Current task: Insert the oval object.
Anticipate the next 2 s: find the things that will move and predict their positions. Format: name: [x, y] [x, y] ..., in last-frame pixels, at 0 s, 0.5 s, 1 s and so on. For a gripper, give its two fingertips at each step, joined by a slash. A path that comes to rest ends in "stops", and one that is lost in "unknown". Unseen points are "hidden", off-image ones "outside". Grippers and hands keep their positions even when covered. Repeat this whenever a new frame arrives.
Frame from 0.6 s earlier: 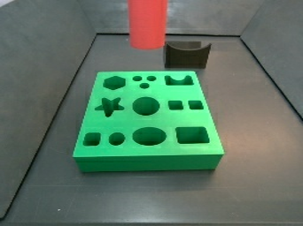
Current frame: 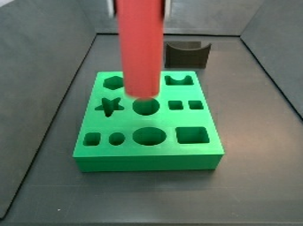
red oval peg: [141, 46] [140, 79] [142, 89] [149, 100] [148, 116]
robot gripper: [112, 17]/[167, 19] [112, 69]/[165, 73] [116, 79]/[166, 84] [124, 92]/[173, 96] [125, 112]/[169, 116]

